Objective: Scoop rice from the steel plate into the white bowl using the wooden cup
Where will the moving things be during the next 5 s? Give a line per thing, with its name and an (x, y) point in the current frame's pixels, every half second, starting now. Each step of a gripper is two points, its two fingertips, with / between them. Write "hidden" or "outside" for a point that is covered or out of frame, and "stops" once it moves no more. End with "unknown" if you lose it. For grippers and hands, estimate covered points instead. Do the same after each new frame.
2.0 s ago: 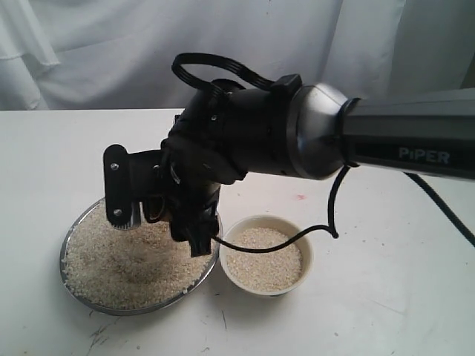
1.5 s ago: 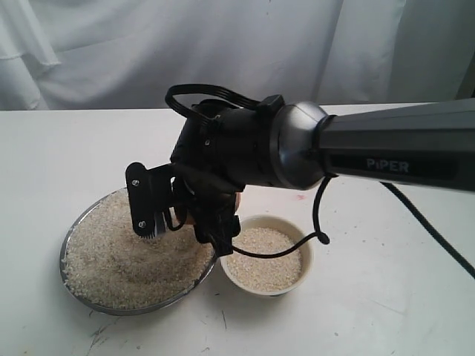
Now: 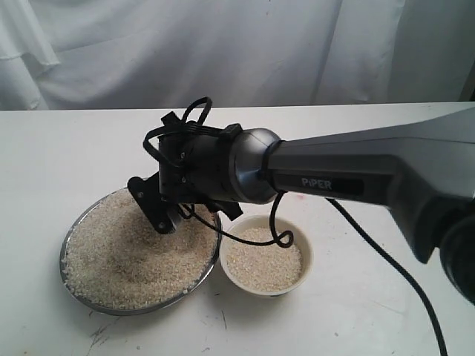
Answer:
wooden cup: hidden hidden (194, 176) (182, 186) (176, 194) (171, 202) (167, 207) (162, 209) (157, 214) hidden hidden
robot's right gripper: (219, 185)/(192, 146) (219, 189)/(185, 160) (211, 191)/(175, 164) (197, 208)/(157, 183) (183, 224)/(142, 200) (181, 227)/(139, 203) (181, 229)/(139, 204) (176, 235)/(136, 207) (168, 244)/(134, 210) (165, 241)/(142, 200) (154, 247)/(138, 201)

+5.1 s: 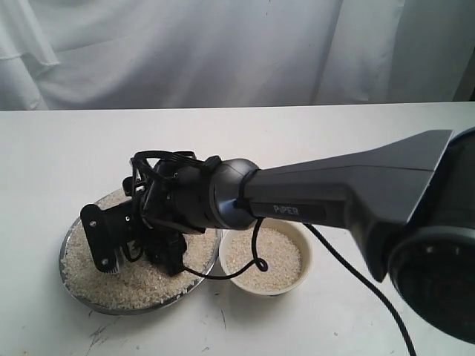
wooden cup: hidden hidden (135, 199) (136, 174) (161, 184) (209, 208) (267, 200) (286, 214) (284, 229) hidden hidden
robot's right gripper: (154, 247)/(139, 201) (149, 244)/(143, 197) (135, 223)/(147, 176) (126, 202)/(156, 162) (158, 211)/(185, 162) (217, 250)/(223, 193) (279, 225)/(275, 169) (305, 232)/(293, 179) (303, 248)/(287, 196) (311, 246)/(290, 195) (320, 240)/(295, 192)

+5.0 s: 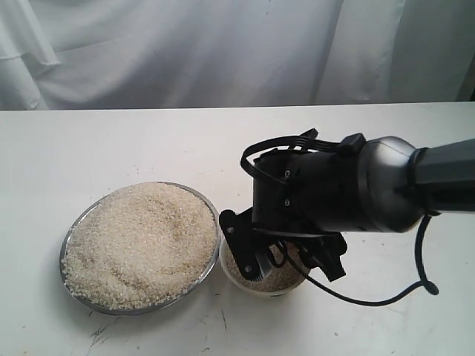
wooden cup: hidden hidden hidden (305, 195) (308, 188) (301, 185) hidden hidden (199, 180) (186, 169) hidden
robot's right gripper: (320, 240)/(295, 192) (321, 234)/(290, 189) (319, 230)/(286, 186) (321, 225)/(285, 181) (319, 211)/(281, 167) (314, 216)/(277, 171) (297, 240)/(292, 182) (254, 208)/(250, 151) (209, 186)/(191, 138) (203, 175)/(172, 139) (188, 162)/(152, 133)

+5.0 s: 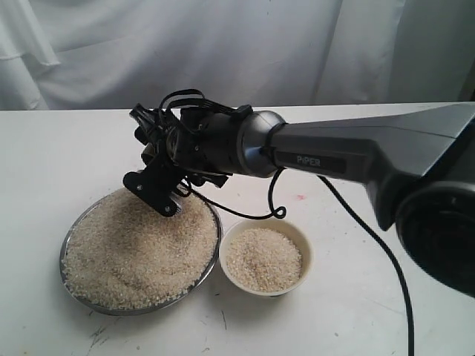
wooden cup: hidden hidden hidden hidden hidden hidden hidden hidden hidden (131, 217) (123, 196)
robot's right gripper: (188, 162)/(152, 133) (167, 167)/(128, 140) (159, 179)/(120, 155) (161, 189)/(121, 165) (156, 200)/(114, 177) (165, 217)/(121, 197) (156, 229)/(117, 201) (149, 234)/(117, 198) (135, 240)/(109, 198) (140, 228)/(135, 181) (121, 216)/(130, 167)

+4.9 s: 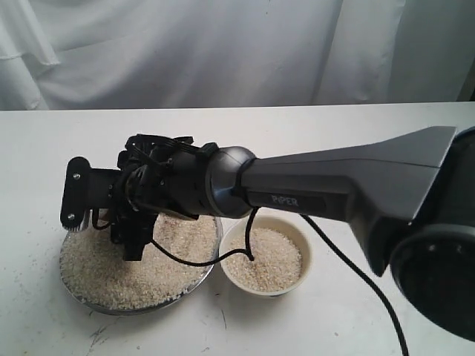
wooden cup: (119, 204) (142, 166) (205, 176) (286, 198) (293, 220) (293, 233) hidden hidden hidden hidden hidden
robot's right gripper: (124, 224)/(129, 175) (136, 188)/(159, 136) (200, 201)/(221, 146) (290, 227)/(304, 170) (307, 246)/(313, 189) (310, 251)/(308, 195) (316, 257)/(308, 201) (314, 250)/(301, 196) (310, 246)/(295, 192) (316, 242)/(297, 189) (316, 242)/(296, 190)

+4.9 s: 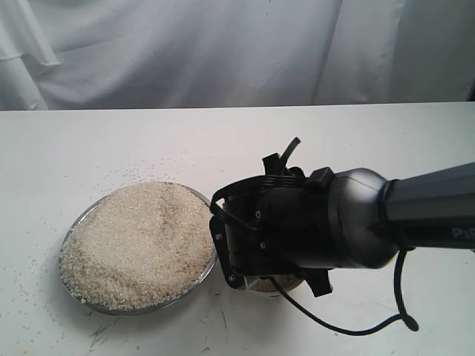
wooden cup: hidden hidden hidden (303, 197) (302, 193) (301, 190) (301, 188) (300, 187) (290, 189) (265, 194) (249, 190)
robot's right gripper: (318, 245)/(297, 193) (317, 237)/(293, 187) (319, 234)/(291, 186) (320, 229)/(288, 183) (316, 224)/(282, 179) (312, 216)/(275, 174) (316, 213)/(276, 172) (317, 209)/(272, 173) (311, 219)/(272, 177) (286, 229)/(276, 172) (248, 224)/(275, 173)

